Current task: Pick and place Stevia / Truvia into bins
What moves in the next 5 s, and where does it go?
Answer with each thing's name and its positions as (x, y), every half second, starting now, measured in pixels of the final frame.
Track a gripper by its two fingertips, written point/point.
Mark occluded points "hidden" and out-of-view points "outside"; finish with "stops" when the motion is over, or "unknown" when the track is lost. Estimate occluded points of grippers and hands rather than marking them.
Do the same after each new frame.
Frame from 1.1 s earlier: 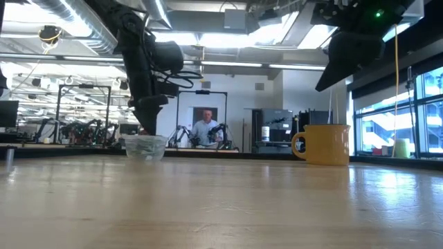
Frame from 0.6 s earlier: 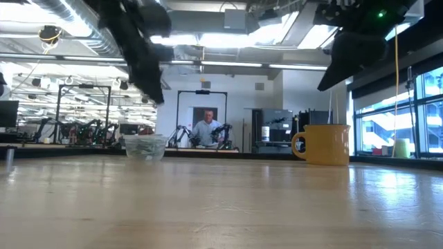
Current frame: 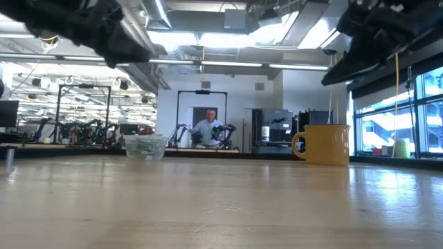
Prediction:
robot's left gripper: (151, 60)/(151, 56) (132, 48)/(131, 43) (125, 59)/(125, 55) (125, 76)/(125, 72) stops
robot's right gripper: (324, 79)/(322, 82) (333, 81)/(331, 85) (346, 67)/(342, 72) (359, 52)/(353, 58) (358, 51)/(353, 56) (351, 49)/(346, 54) (347, 63)/(344, 67) stops

